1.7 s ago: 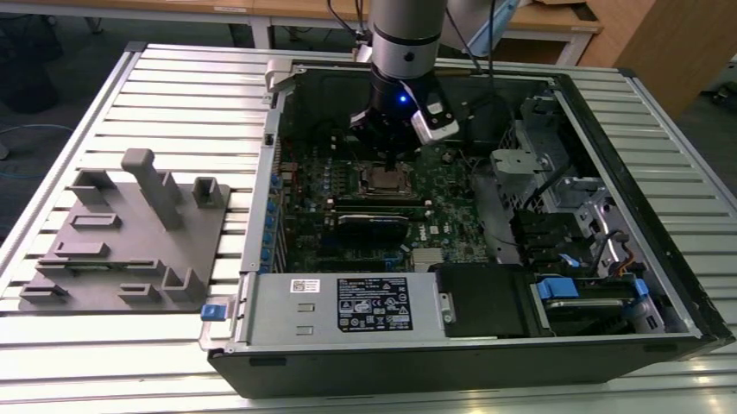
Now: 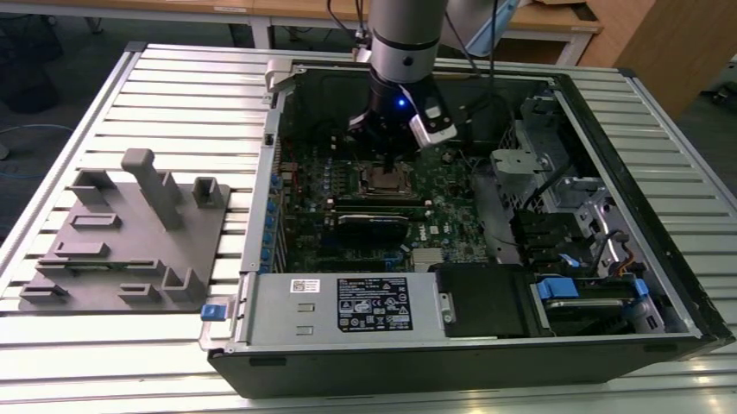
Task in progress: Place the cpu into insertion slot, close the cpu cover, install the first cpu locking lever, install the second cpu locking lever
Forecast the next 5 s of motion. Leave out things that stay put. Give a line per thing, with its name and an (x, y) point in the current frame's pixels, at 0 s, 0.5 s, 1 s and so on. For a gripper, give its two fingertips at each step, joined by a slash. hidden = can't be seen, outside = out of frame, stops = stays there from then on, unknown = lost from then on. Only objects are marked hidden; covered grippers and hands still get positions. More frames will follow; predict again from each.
gripper: (388, 177)/(388, 177) (387, 177)/(387, 177) (385, 177)/(385, 177) (381, 178)/(381, 178) (379, 178)/(378, 178) (378, 177)/(378, 177) (378, 177)/(378, 177) (376, 178)/(376, 178) stops

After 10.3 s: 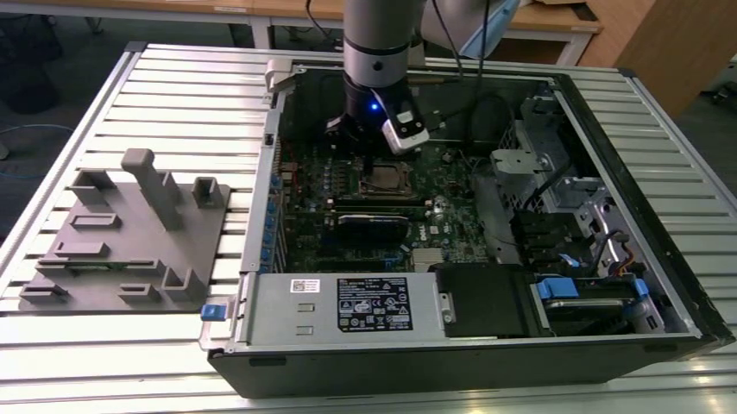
gripper: (369, 179)/(369, 179) (376, 179)/(376, 179) (383, 179)/(383, 179) stops

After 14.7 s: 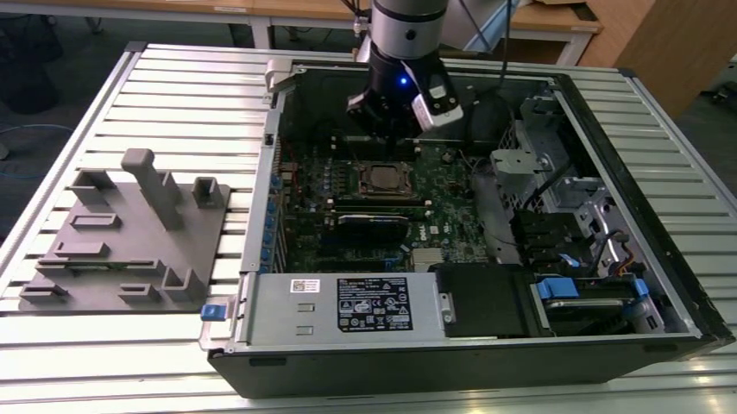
gripper: (389, 161)/(389, 161) (390, 161)/(389, 161) (387, 161)/(387, 161) (384, 161)/(384, 161) (383, 161)/(382, 161) (375, 161)/(375, 161) (369, 161)/(369, 161) (369, 159)/(369, 159) (369, 157)/(369, 157) (364, 157)/(364, 157) (357, 157)/(357, 157)

